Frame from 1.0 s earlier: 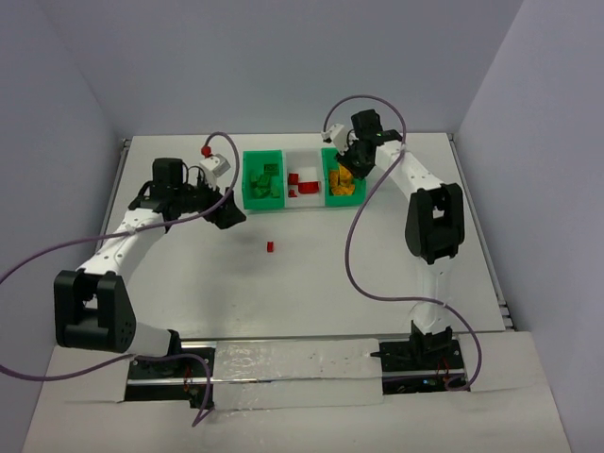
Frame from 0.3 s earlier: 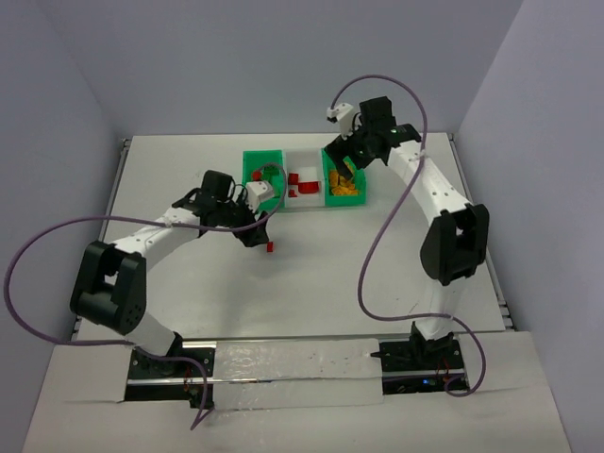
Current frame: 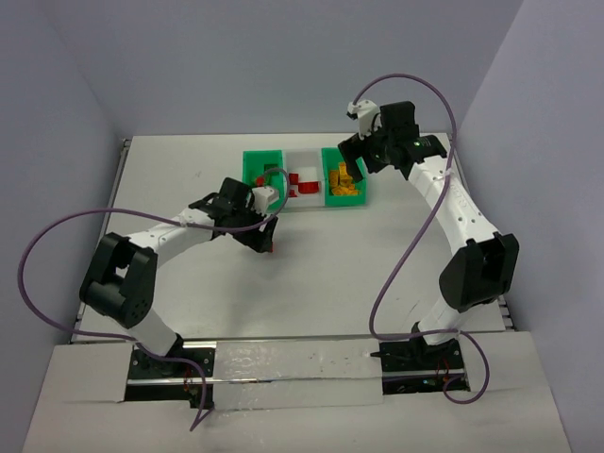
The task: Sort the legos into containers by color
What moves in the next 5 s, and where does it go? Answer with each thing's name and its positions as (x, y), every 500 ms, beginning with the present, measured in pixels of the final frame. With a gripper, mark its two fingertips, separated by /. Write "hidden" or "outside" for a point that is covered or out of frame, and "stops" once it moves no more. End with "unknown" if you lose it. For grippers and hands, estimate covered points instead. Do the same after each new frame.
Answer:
small red lego piece: (270, 247) (271, 249) (270, 251) (270, 248) (278, 227) (326, 235) (365, 256) (374, 262) stops
robot's left gripper: (253, 237)/(271, 248) (257, 242)/(270, 244) (268, 247)/(272, 248) (270, 245)/(270, 245) (275, 230)/(275, 230) (297, 166)/(297, 166) (288, 183)/(309, 194) (291, 194)/(316, 208) (272, 186)/(298, 197) (265, 186)/(292, 196) (263, 186)/(290, 196)
robot's right gripper: (348, 171)/(374, 154) (353, 183)/(378, 169) (354, 185)/(380, 171) (354, 185)/(380, 171) (353, 188)/(379, 174) (363, 183)/(391, 171) (373, 194)/(400, 183) (373, 256)/(394, 240) (363, 267)/(384, 253) (363, 268)/(383, 254) (368, 270)/(383, 259)

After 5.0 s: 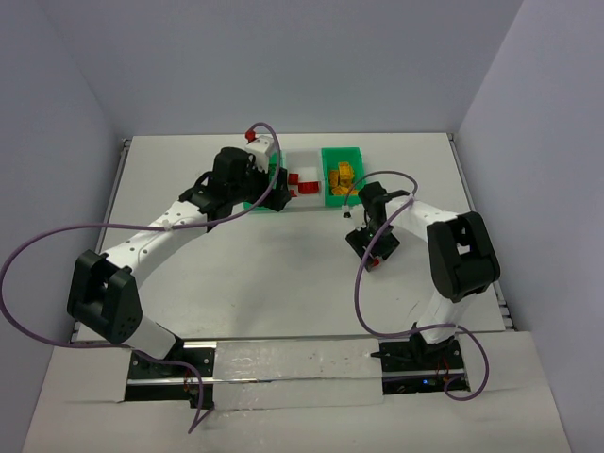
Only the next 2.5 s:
small red lego piece: (374, 262) hidden hidden (310, 175) stops
robot's left gripper: (263, 186)/(290, 196) (262, 187)/(288, 197) (222, 177)/(247, 175) (205, 172)/(231, 167) (197, 174)/(224, 172) (175, 189)/(206, 191)
robot's right gripper: (367, 269)/(383, 259) (366, 267)/(374, 261) (321, 165)/(330, 158) (301, 173)/(317, 163) (301, 165)/(327, 151) (388, 191)/(422, 184)

